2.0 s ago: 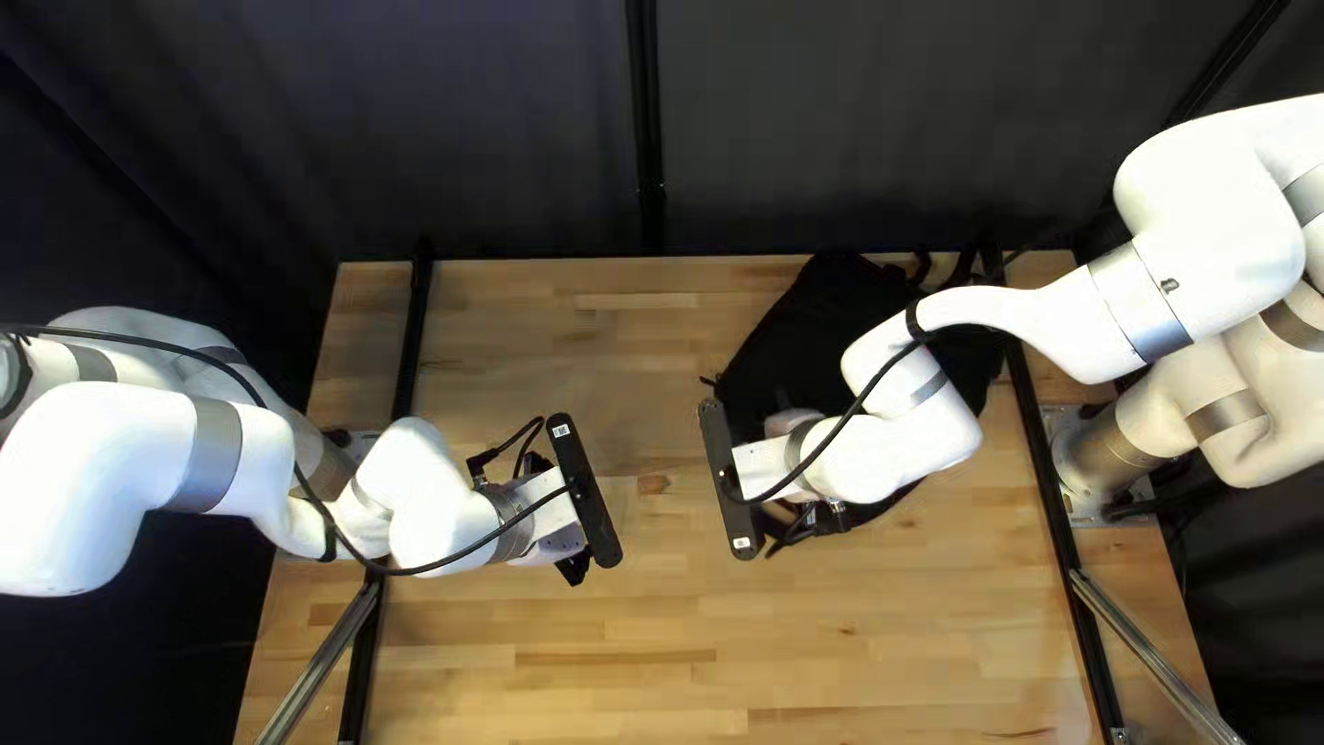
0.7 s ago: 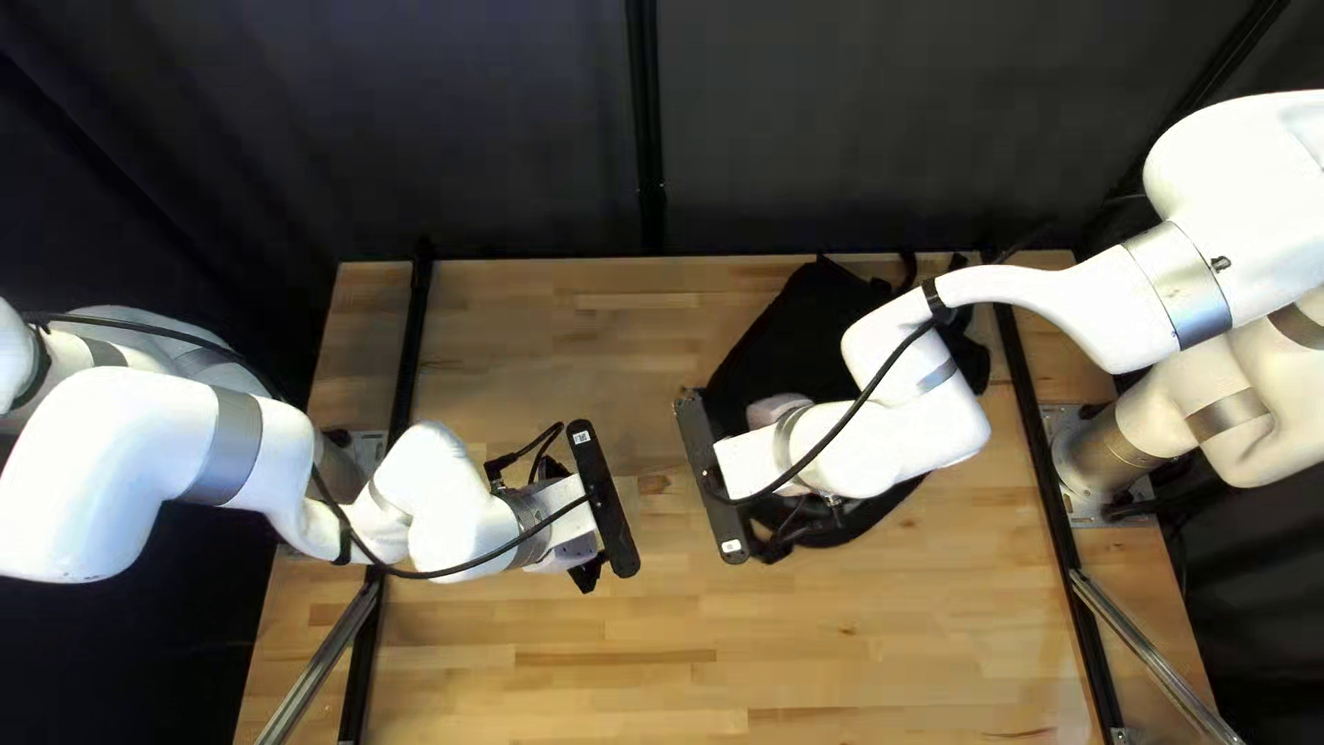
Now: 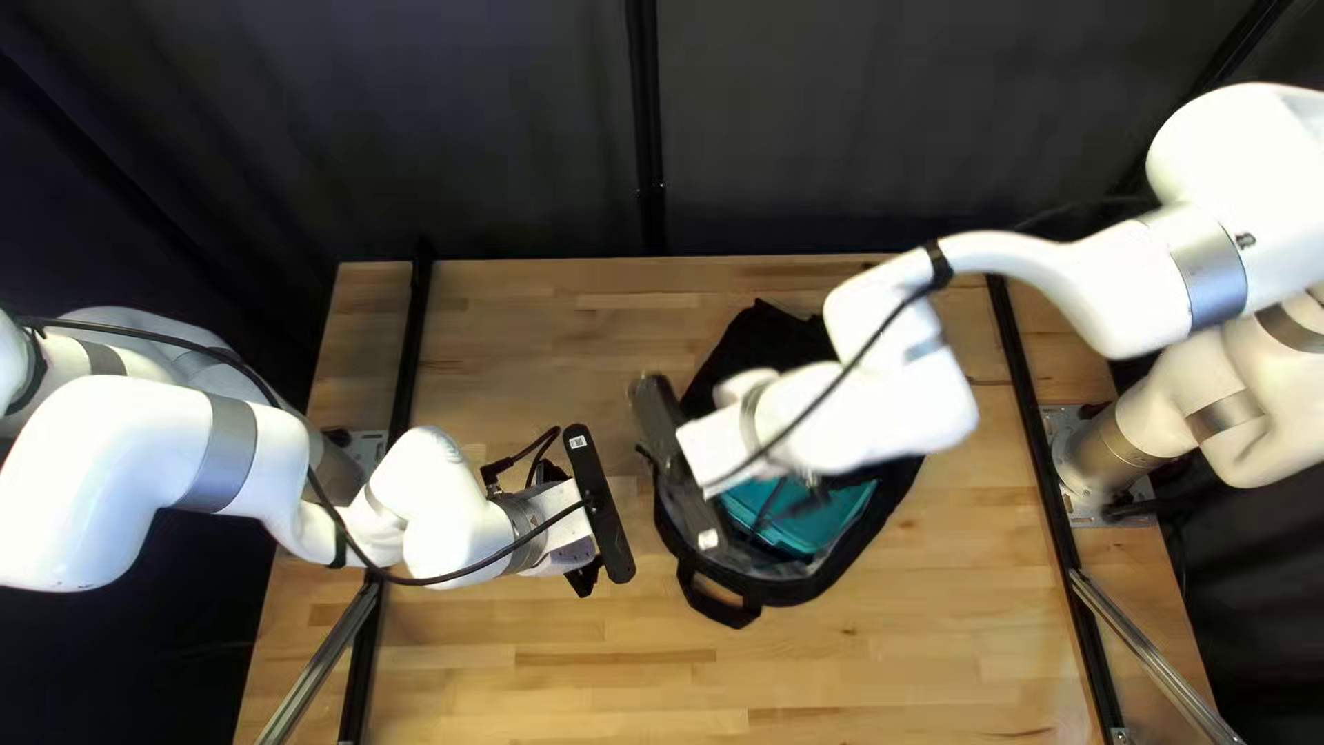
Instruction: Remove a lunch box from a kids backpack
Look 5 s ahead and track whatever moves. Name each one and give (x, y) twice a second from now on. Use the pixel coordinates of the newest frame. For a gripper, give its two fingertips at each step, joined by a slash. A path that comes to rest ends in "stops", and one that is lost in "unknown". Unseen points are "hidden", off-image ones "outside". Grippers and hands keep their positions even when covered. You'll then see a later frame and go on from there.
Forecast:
robot's left gripper: (579, 491)/(600, 556) (578, 491)/(599, 556) (579, 490)/(600, 555) (580, 490)/(601, 556) (589, 485)/(609, 553) (626, 454)/(643, 528) stops
robot's right gripper: (731, 429)/(731, 429) (747, 364)/(747, 364) (762, 343)/(762, 343) (776, 332)/(776, 332) (793, 339)/(793, 339) (794, 340)/(794, 340) (812, 373)/(790, 313) (810, 363)/(787, 302) (796, 341)/(796, 341) stops

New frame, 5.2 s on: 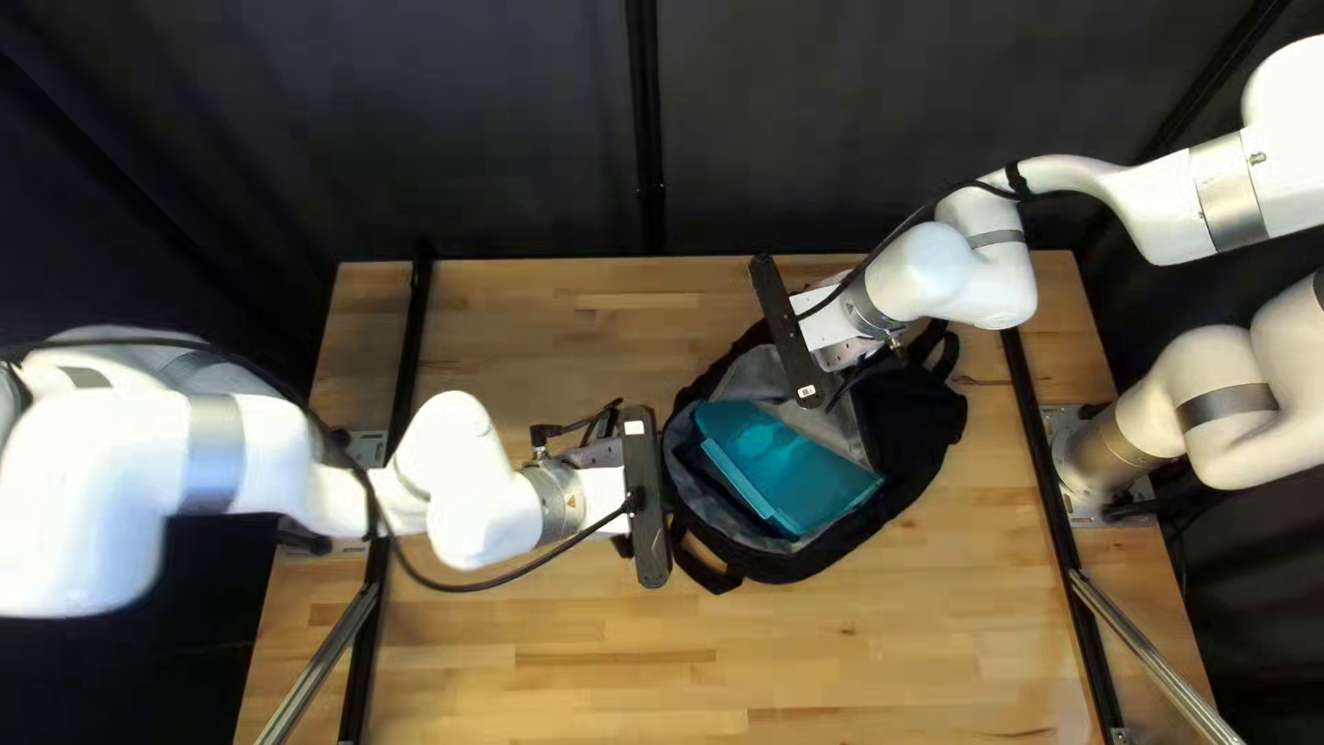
black backpack: (811, 445) (811, 445) (811, 445) (810, 442) (807, 439) (804, 439) (800, 439) (795, 436) (789, 433) stops
teal lunch box: (786, 468) (786, 468) (786, 468) (780, 467) (769, 465) (763, 464) (756, 464) (738, 468) (720, 473) (657, 465) (581, 435)
robot's left gripper: (647, 439)/(656, 512) (707, 433)/(703, 502) (724, 439)/(717, 507) (727, 469)/(727, 469) (720, 474)/(720, 474) (722, 467)/(722, 467) (712, 459)/(712, 459) (708, 435)/(708, 435) (682, 450)/(682, 450) (629, 476)/(629, 476) (554, 429)/(554, 429)

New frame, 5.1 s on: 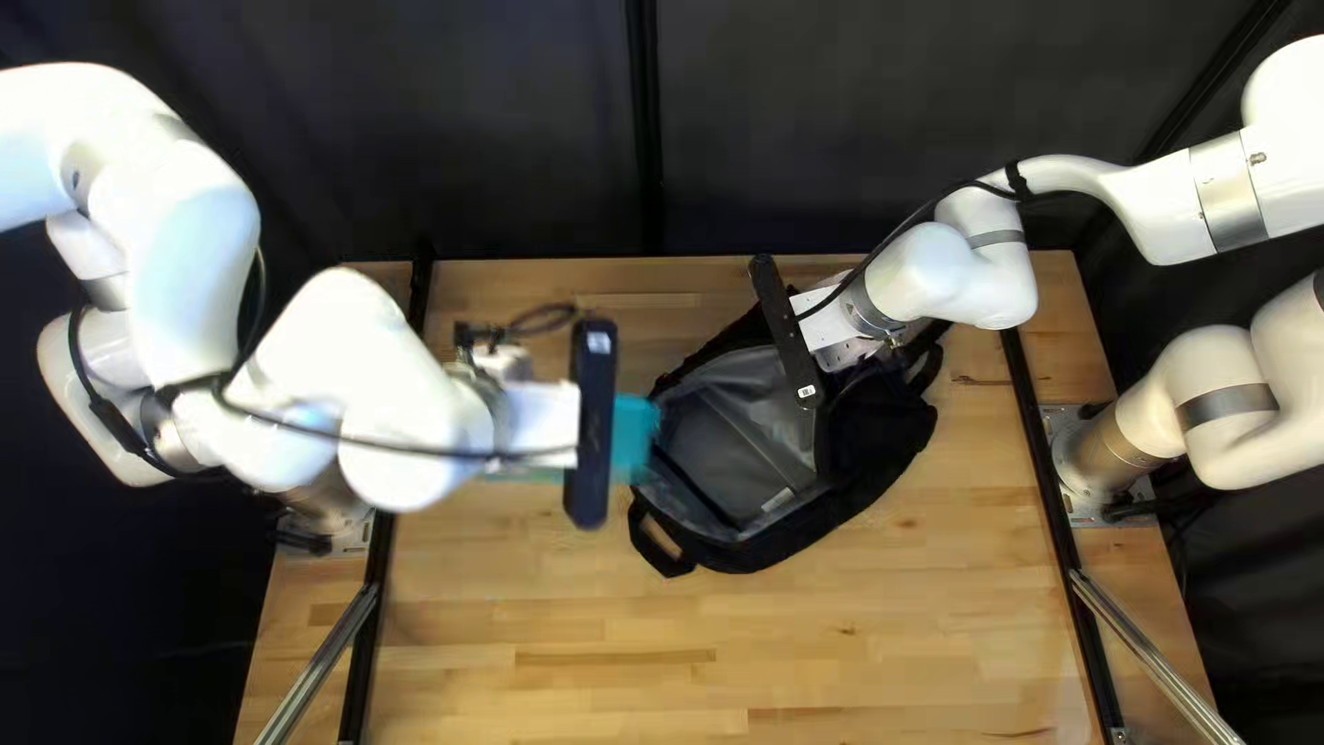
teal lunch box: (563, 428) (536, 385) (518, 355) (529, 368) (537, 381) (534, 389) (531, 397) stops
robot's left gripper: (531, 398)/(531, 398) (495, 300)/(495, 300) (514, 324)/(514, 324) (515, 362)/(515, 362) (530, 387)/(530, 387) (524, 409)/(524, 409) (529, 439)/(529, 439) (524, 430)/(533, 474) (514, 427)/(525, 494) (518, 397)/(529, 466) (518, 349)/(536, 421)

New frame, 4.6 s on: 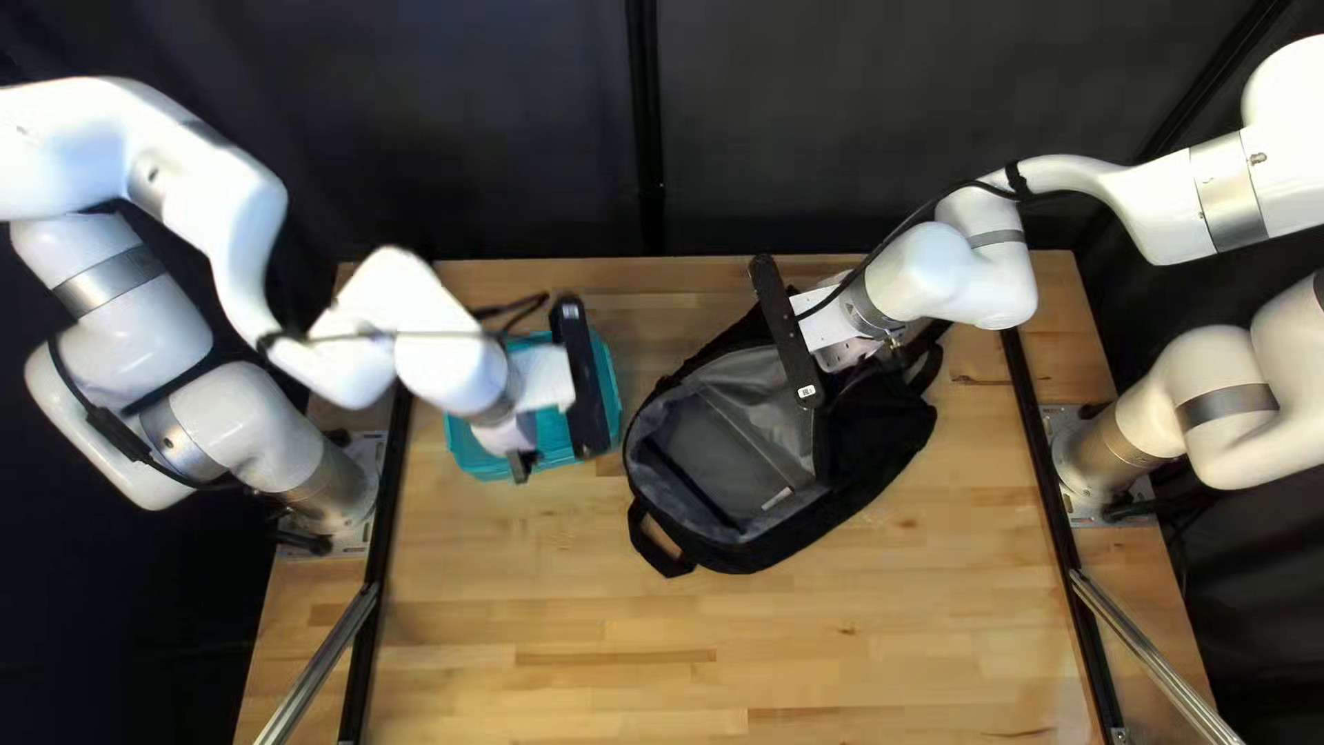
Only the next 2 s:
robot's left gripper: (518, 390)/(530, 458) (517, 349)/(536, 422) stops
robot's right gripper: (798, 345)/(798, 345) (798, 345)/(798, 345) (815, 373)/(790, 311) (815, 373)/(790, 311) (818, 339)/(787, 276)

